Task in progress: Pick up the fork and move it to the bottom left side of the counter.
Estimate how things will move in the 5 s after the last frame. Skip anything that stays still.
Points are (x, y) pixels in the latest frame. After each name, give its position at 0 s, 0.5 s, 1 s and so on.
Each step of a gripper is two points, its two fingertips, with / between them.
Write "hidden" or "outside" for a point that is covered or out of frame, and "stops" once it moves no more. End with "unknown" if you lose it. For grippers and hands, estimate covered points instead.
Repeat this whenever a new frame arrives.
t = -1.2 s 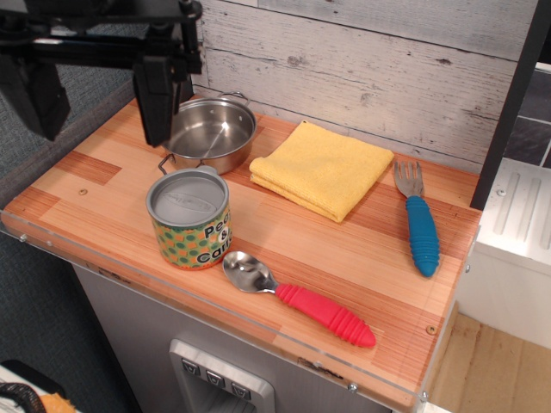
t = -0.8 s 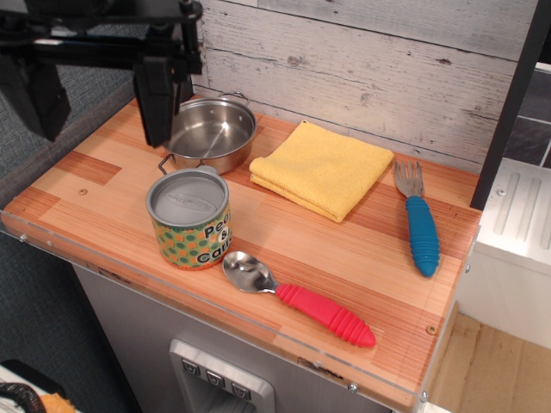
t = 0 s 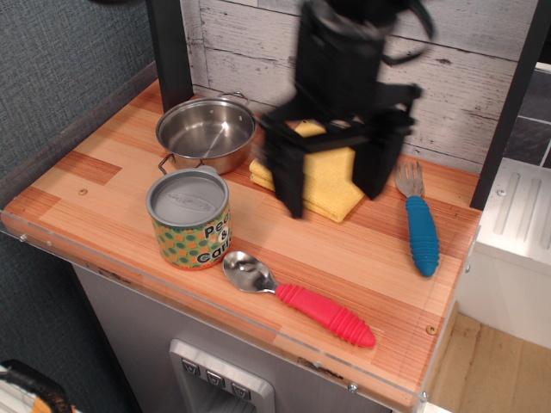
blue-handled fork: (419, 220) (419, 220) (419, 220) (419, 220) (421, 220) (420, 214) (399, 187) (291, 145) (169, 122) (123, 132) (100, 146)
black robot gripper: (294, 216)/(371, 198) (344, 215)/(412, 203) (393, 213)/(454, 208) (403, 227)/(462, 224) (404, 229)/(447, 227) (402, 221)/(437, 219) (381, 192)/(416, 193) (272, 147)/(309, 154) (154, 120)/(188, 133) (107, 133)/(139, 144) (85, 150)/(114, 158)

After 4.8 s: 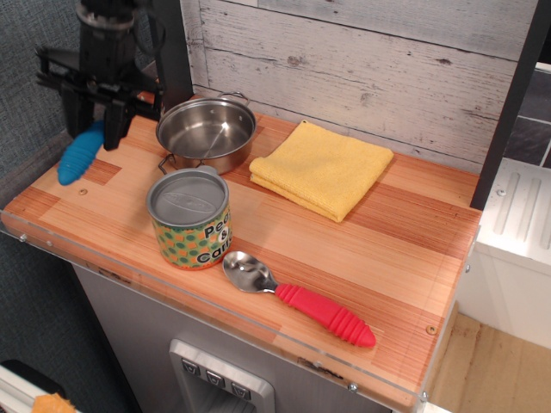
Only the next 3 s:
blue-handled fork: (96, 139) (105, 154) (111, 168) (113, 179) stops
black robot gripper: (78, 140)/(110, 150) (90, 158)/(119, 166) (94, 173)/(124, 180) (91, 184)/(126, 190) (74, 177)/(131, 183) (77, 141)/(140, 151) (102, 121)/(167, 133)

